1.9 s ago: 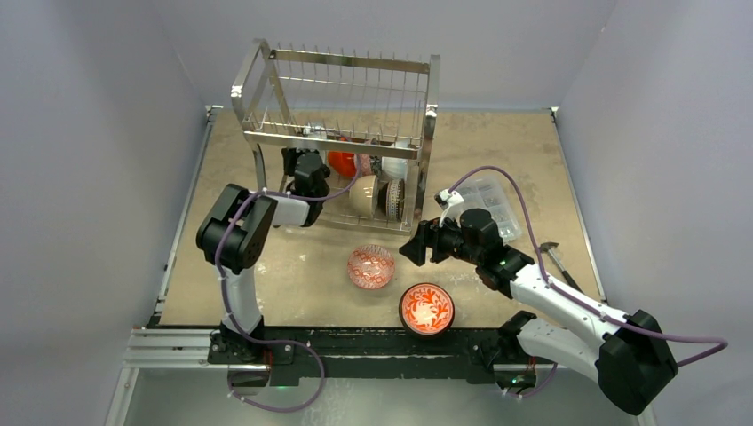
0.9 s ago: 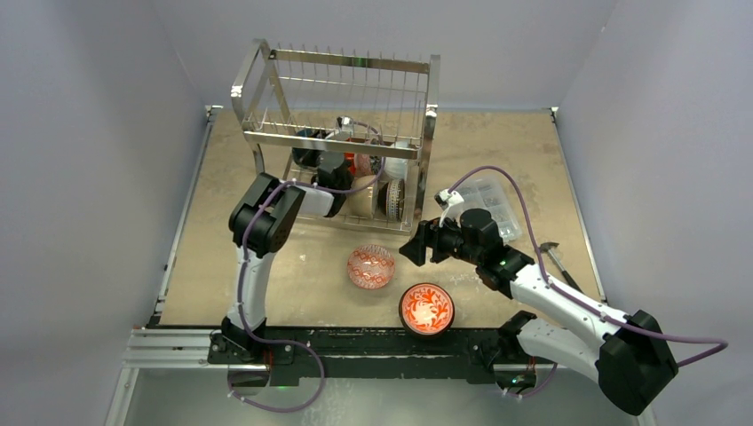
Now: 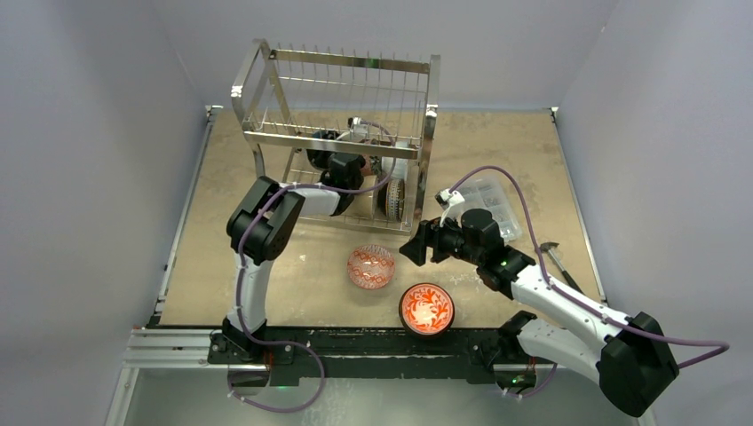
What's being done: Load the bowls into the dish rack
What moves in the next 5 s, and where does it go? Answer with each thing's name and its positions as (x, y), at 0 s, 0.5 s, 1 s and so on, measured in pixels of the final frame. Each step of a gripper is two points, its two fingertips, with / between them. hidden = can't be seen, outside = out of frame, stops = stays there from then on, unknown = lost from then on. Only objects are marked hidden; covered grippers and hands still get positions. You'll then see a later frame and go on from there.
teal bowl with white interior: (324, 149) (316, 154) (308, 158) (305, 158) (307, 158) (309, 165) (317, 183) (329, 209) (335, 222) (345, 233) (369, 252)
two-tier metal dish rack: (340, 141) (340, 141) (340, 141) (340, 141) (340, 141) (339, 143) (338, 150) (337, 163) stops
beige bowl: (365, 195) (365, 195) (365, 195) (365, 195) (365, 195) (365, 197) (367, 202) (371, 210) stops
plain orange bowl: hidden hidden (341, 159) (341, 159) (341, 159) (341, 160) (339, 166) (335, 177) stops
pink speckled bowl: (367, 160) (367, 160) (367, 160) (367, 160) (367, 160) (366, 161) (365, 166) (362, 174) stops
robot's left gripper: (307, 141)/(313, 143) (302, 149)/(313, 153) (287, 152)/(306, 154) (278, 166)/(297, 162) (283, 165)/(288, 163) (287, 165)/(288, 164) (295, 186)/(297, 186) (309, 204)/(310, 204) (318, 216)/(319, 216) (326, 223)/(328, 223) (353, 244)/(354, 244)
robot's right gripper: (400, 248)/(419, 240) (400, 248)/(419, 240) (400, 248)/(419, 240) (400, 248)/(419, 240) (401, 248)/(419, 239) (401, 248)/(419, 240) (399, 250)/(419, 240) (395, 248)/(414, 236) (391, 251)/(408, 239) (387, 253)/(401, 242) (385, 258)/(397, 248)

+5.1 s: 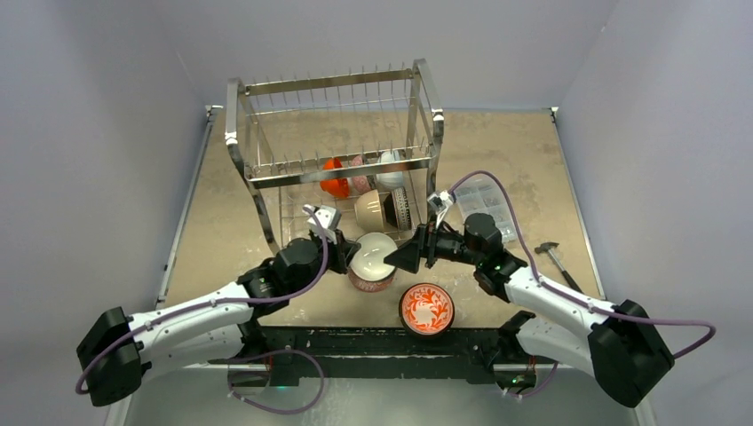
teal bowl with white interior: (374, 257) (391, 263) (396, 262) (394, 254) (394, 252) (393, 249) (391, 247) (390, 246) (385, 245) (367, 238) (348, 232)
robot's left gripper: (358, 242)/(360, 243) (384, 232)/(386, 233) (363, 231)/(392, 238) (376, 258)/(404, 261) (385, 262)/(411, 262) (383, 258)/(406, 258) (378, 254)/(397, 254) (380, 253)/(398, 252) (370, 250)/(386, 248) (355, 247)/(371, 241) (337, 242)/(352, 234)
robot's right gripper: (384, 259)/(396, 249) (397, 260)/(398, 260) (398, 258)/(399, 258) (394, 245)/(395, 244) (395, 248)/(396, 247) (393, 245)/(394, 244) (391, 242)/(392, 241) (391, 241)/(392, 240) (383, 239)/(397, 232) (390, 230)/(411, 223) (414, 212)/(442, 210)

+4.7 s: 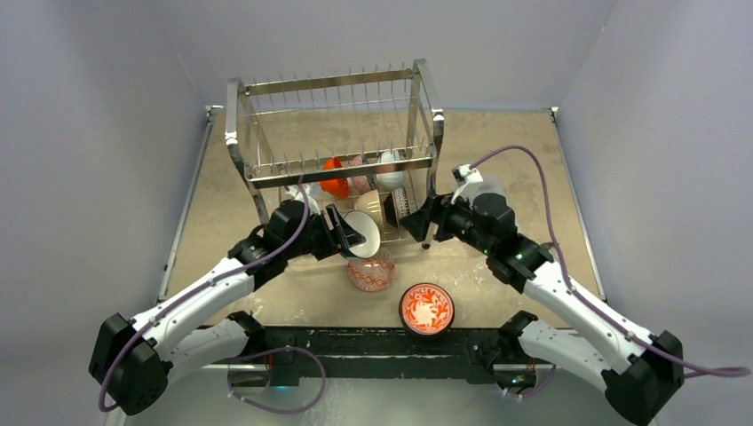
teal bowl with white interior: (360, 235) (339, 230) (323, 221) (310, 209) (297, 189) (285, 178) (280, 178) (279, 180) (285, 190) (299, 208) (315, 223)
two-tier metal dish rack: (337, 164) (337, 164) (331, 163) (320, 163) (315, 163) (311, 165) (307, 164) (306, 163) (303, 165) (298, 171) (298, 172)
beige bowl: (371, 211) (371, 211) (365, 212) (353, 214) (349, 215) (345, 217) (342, 217) (340, 217) (338, 219) stops
dark patterned bowl: (398, 208) (398, 208) (392, 210) (381, 213) (377, 215) (374, 217) (371, 218) (369, 218) stops
plain orange bowl: (334, 178) (334, 178) (331, 178) (324, 178) (321, 178) (318, 179) (316, 178) (315, 177) (312, 180) (307, 186) (306, 187)
pink speckled bowl: (361, 174) (361, 174) (357, 175) (349, 176) (346, 177) (343, 179) (341, 179) (339, 178) (337, 179) stops
white bowl: (391, 169) (391, 169) (386, 171) (378, 174) (375, 175) (373, 177) (370, 178) (369, 178) (367, 178) stops
robot's left gripper: (348, 244)/(363, 238) (330, 240)/(345, 231) (307, 236)/(321, 227) (300, 225)/(313, 215) (294, 193)/(304, 182) (275, 185)/(287, 174) (264, 183)/(278, 174) (264, 176)/(266, 175) (263, 191)/(265, 190) (287, 203)/(289, 202) (306, 217)/(308, 217)
robot's right gripper: (401, 219)/(425, 214) (412, 215)/(439, 214) (402, 214)/(423, 210) (393, 216)/(407, 212) (391, 218)/(405, 213) (388, 223)/(401, 217) (388, 224)/(402, 218) (390, 226)/(403, 220) (389, 227)/(402, 220) stops

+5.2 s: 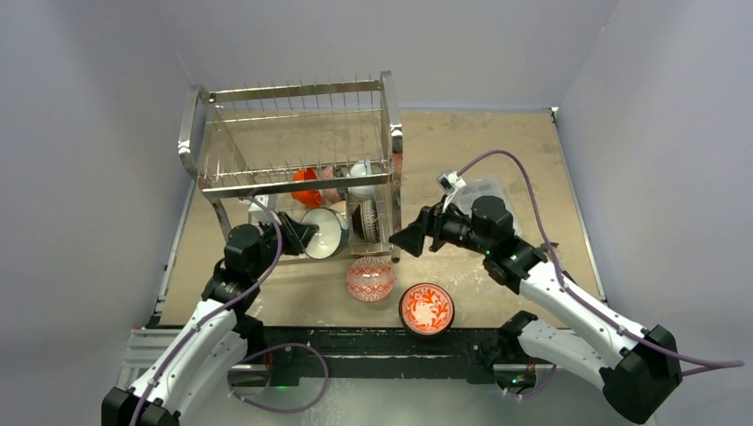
teal bowl with white interior: (324, 233) (363, 259) (374, 257) (382, 253) (386, 253) (388, 255) (384, 255) (363, 247) (332, 245) (332, 246) (361, 250)
robot's left gripper: (314, 225)/(316, 225) (356, 250)/(358, 250) (365, 234)/(367, 235) (361, 233)/(389, 238) (377, 250)/(399, 252) (379, 261)/(402, 262) (378, 260)/(395, 261) (350, 249)/(367, 248) (302, 239)/(317, 234) (304, 239)/(315, 237) (348, 241)/(356, 240)
robot's right gripper: (390, 238)/(407, 226) (384, 252)/(397, 240) (385, 251)/(393, 246) (392, 246)/(393, 246) (391, 250)/(391, 250) (393, 250)/(393, 249) (393, 250)/(397, 248) (382, 248)/(398, 237) (381, 248)/(397, 237) (377, 247)/(392, 236) (372, 250)/(385, 240)

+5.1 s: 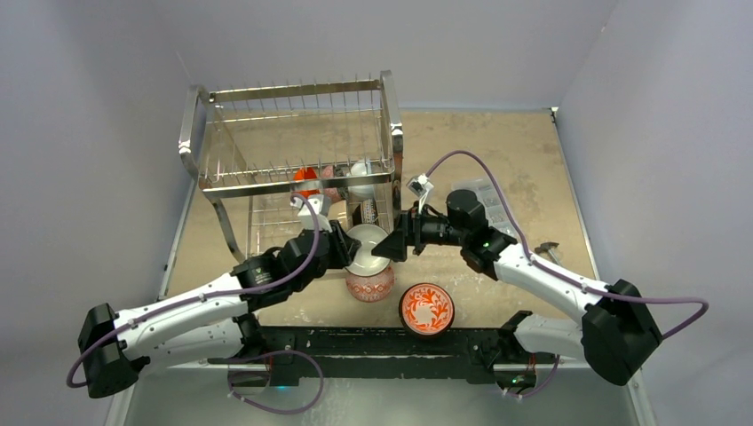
teal bowl with white interior: (366, 251) (378, 255) (383, 255) (384, 258) (384, 258) (385, 258) (383, 256) (372, 249) (350, 236) (319, 223) (300, 221)
robot's left gripper: (352, 241)/(359, 241) (353, 240)/(378, 240) (355, 257)/(378, 257) (375, 265)/(397, 266) (368, 265)/(390, 263) (375, 263)/(394, 260) (374, 264)/(389, 260) (362, 258)/(375, 251) (344, 245)/(356, 237) (313, 233)/(327, 223) (285, 232)/(306, 223)
robot's right gripper: (372, 250)/(384, 240) (380, 250)/(380, 249) (384, 251)/(384, 251) (384, 253)/(384, 253) (384, 253)/(384, 253) (385, 252)/(385, 252) (384, 251)/(388, 249) (375, 250)/(390, 241) (377, 242)/(395, 231) stops

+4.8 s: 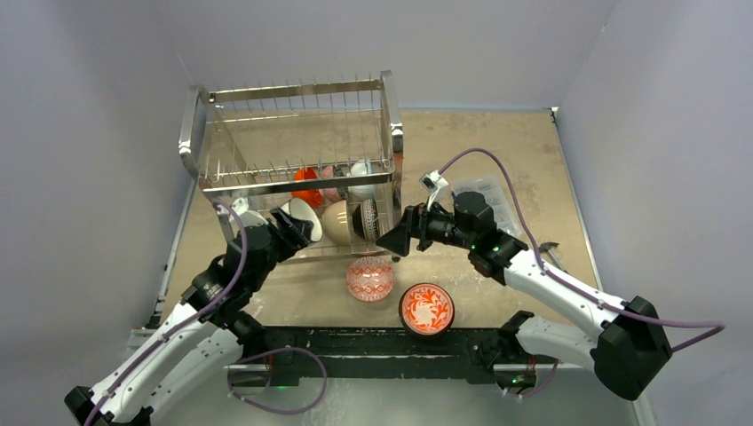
teal bowl with white interior: (301, 221) (298, 220) (296, 219) (306, 219) (306, 219) (306, 219) (306, 219) (316, 213) (335, 202) (346, 195) (351, 191)
two-tier metal dish rack: (298, 172) (298, 169) (297, 165) (296, 165) (296, 165) (296, 165) (296, 165) (309, 160) (334, 150) (350, 143) (359, 139)
beige bowl: (338, 224) (336, 222) (334, 219) (334, 219) (334, 219) (334, 219) (334, 219) (344, 211) (362, 203) (373, 199) (378, 197)
dark patterned bowl: (366, 221) (365, 220) (364, 218) (364, 218) (364, 218) (364, 218) (364, 218) (373, 210) (391, 205) (401, 202) (406, 201)
plain orange bowl: (306, 187) (306, 185) (307, 180) (307, 180) (307, 180) (307, 180) (307, 180) (314, 174) (337, 164) (350, 158) (358, 155)
pink speckled bowl: (333, 184) (333, 182) (333, 179) (333, 179) (333, 179) (333, 179) (333, 179) (340, 172) (361, 164) (374, 161) (381, 159)
white bowl: (362, 180) (362, 179) (361, 177) (361, 177) (361, 177) (361, 177) (361, 177) (369, 169) (391, 166) (405, 164) (412, 162)
robot's left gripper: (290, 232)/(310, 222) (283, 225)/(306, 218) (283, 221)/(306, 216) (293, 217)/(316, 216) (282, 222)/(317, 219) (269, 233)/(304, 222) (249, 253)/(280, 235) (274, 266)/(289, 258) (291, 248)/(299, 244) (306, 233)/(326, 225) (321, 252)/(342, 243)
robot's right gripper: (377, 240)/(396, 230) (377, 241)/(396, 231) (377, 242)/(396, 232) (377, 242)/(396, 232) (379, 242)/(399, 232) (384, 228)/(409, 218) (379, 211)/(397, 203) (391, 194)/(396, 192) (408, 191)/(413, 189) (423, 191)/(431, 190) (416, 217)/(434, 216)

